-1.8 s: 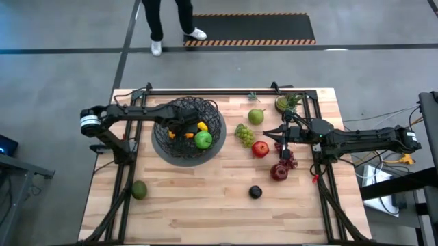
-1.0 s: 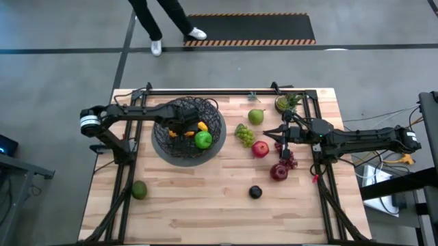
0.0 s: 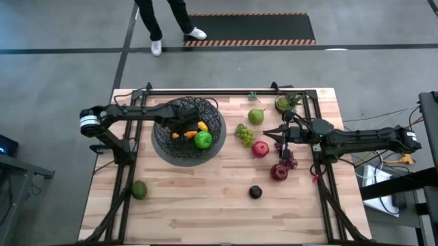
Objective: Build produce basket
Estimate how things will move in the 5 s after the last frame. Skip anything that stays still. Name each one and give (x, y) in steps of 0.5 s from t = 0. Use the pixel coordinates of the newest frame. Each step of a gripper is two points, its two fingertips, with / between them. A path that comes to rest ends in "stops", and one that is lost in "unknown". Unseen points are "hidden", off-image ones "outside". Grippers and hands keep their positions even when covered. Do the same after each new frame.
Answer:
green pear: (256, 117) (256, 117) (256, 117) (256, 117) (256, 117) (256, 117) (254, 116) (253, 115) (251, 112) (247, 110) (234, 115)
robot's left gripper: (185, 127)/(185, 138) (198, 114)/(198, 127) (201, 101)/(204, 115) (200, 102)/(204, 116) (197, 100)/(201, 114) (195, 99)/(199, 113) (195, 99)/(199, 113) (195, 99)/(199, 113) (195, 100)/(199, 114) (194, 97)/(198, 111) (186, 94)/(190, 108)
robot's right gripper: (264, 132)/(264, 132) (260, 121)/(260, 121) (247, 118)/(247, 117) (251, 122)/(251, 122) (256, 116)/(259, 113) (253, 116)/(263, 108) (252, 121)/(261, 112) (249, 119)/(257, 112) (249, 118)/(256, 111) (247, 110)/(253, 101) (230, 110)/(234, 97)

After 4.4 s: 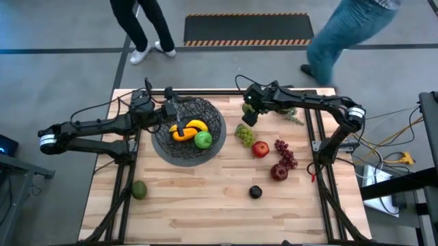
yellow banana: (189, 126) (189, 126) (189, 126) (189, 126) (189, 126) (189, 126) (189, 126) (188, 126) (184, 126) (180, 126) (183, 123)
green apple: (203, 140) (203, 140) (203, 140) (203, 140) (203, 140) (203, 140) (203, 140) (202, 140) (198, 142) (193, 143) (192, 143)
green pear: (250, 109) (237, 114) (224, 119) (216, 123) (217, 127) (217, 128) (216, 126) (215, 126) (206, 126) (198, 125) (198, 124)
robot's left gripper: (195, 99)/(199, 113) (186, 92)/(192, 106) (190, 109)/(190, 123) (204, 109)/(204, 123) (213, 104)/(214, 116) (216, 107)/(216, 114) (216, 112)/(216, 112) (216, 112)/(216, 112) (214, 109)/(214, 109) (208, 117)/(208, 117) (192, 131)/(192, 131)
robot's right gripper: (248, 112)/(254, 103) (234, 108)/(239, 96) (224, 119)/(224, 107) (222, 128)/(221, 118) (223, 130)/(220, 122) (223, 130)/(221, 122) (223, 131)/(220, 122) (222, 133)/(221, 120) (221, 134)/(223, 119) (225, 134)/(228, 118) (238, 133)/(242, 119)

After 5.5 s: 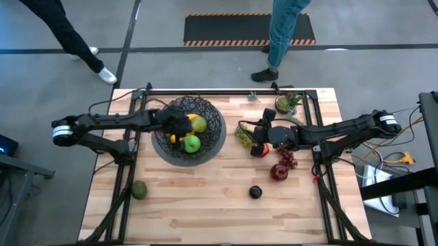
robot's left gripper: (192, 132)/(192, 132) (197, 121)/(197, 121) (198, 109)/(198, 109) (199, 110)/(199, 110) (198, 131)/(198, 131) stops
robot's right gripper: (244, 129)/(246, 123) (244, 128)/(245, 126) (244, 128)/(245, 126) (244, 128)/(245, 126) (242, 128)/(243, 125) (244, 143)/(248, 133) (257, 159)/(262, 143) (258, 158)/(263, 143) (255, 159)/(261, 145) stops

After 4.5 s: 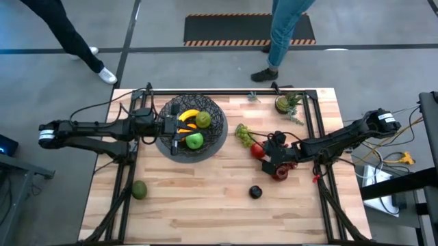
bright red pomegranate: (259, 150) (258, 148) (257, 145) (238, 135) (218, 132) (213, 128) (209, 131) stops
robot's left gripper: (199, 131)/(199, 131) (199, 131)/(199, 131) (197, 123)/(197, 123) (191, 119)/(191, 119) (185, 120)/(185, 120) (178, 119)/(178, 119) (177, 119)/(177, 119) (178, 120)/(178, 120) (179, 120)/(179, 120) (182, 124)/(182, 124) (189, 126)/(189, 126)
robot's right gripper: (255, 159)/(261, 145) (256, 158)/(260, 146) (256, 152)/(259, 140) (239, 143)/(242, 128) (219, 138)/(221, 124) (213, 133)/(214, 120) (208, 135)/(210, 123) (208, 136)/(210, 121) (209, 133)/(212, 117) (217, 141)/(218, 124) (231, 140)/(232, 122)

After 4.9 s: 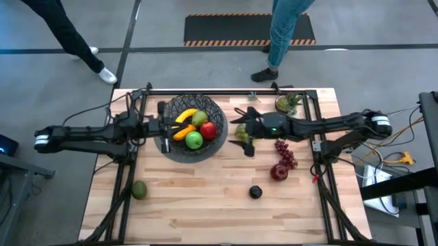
robot's left gripper: (188, 125)/(188, 125) (195, 128)/(195, 128) (196, 129)/(196, 129) (196, 147)/(196, 147) (166, 180)/(166, 180) (136, 198)/(136, 198) (134, 193)/(141, 195) (130, 191)/(144, 195) stops
robot's right gripper: (228, 140)/(230, 123) (240, 138)/(241, 120) (249, 133)/(252, 114) stops

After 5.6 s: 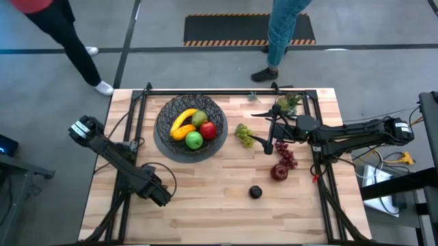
dark green avocado: (140, 189) (175, 165) (181, 135) (175, 120) (169, 121) (169, 125) stops
robot's left gripper: (137, 191)/(148, 194) (169, 168)/(178, 173) (175, 136)/(184, 144) (167, 119)/(175, 126) (163, 121)/(171, 128) (167, 124)/(174, 131) (166, 125)/(174, 132) (166, 123)/(176, 132) (183, 115)/(189, 128) (204, 118)/(206, 135) (195, 116)/(198, 133)
robot's right gripper: (248, 134)/(251, 116) (248, 134)/(251, 116) (248, 134)/(251, 116) (248, 134)/(251, 116) (248, 134)/(251, 116) (248, 134)/(251, 116) (248, 134)/(251, 116) (248, 134)/(251, 116) (248, 134)/(251, 116) (248, 137)/(252, 123) (244, 140)/(247, 127)

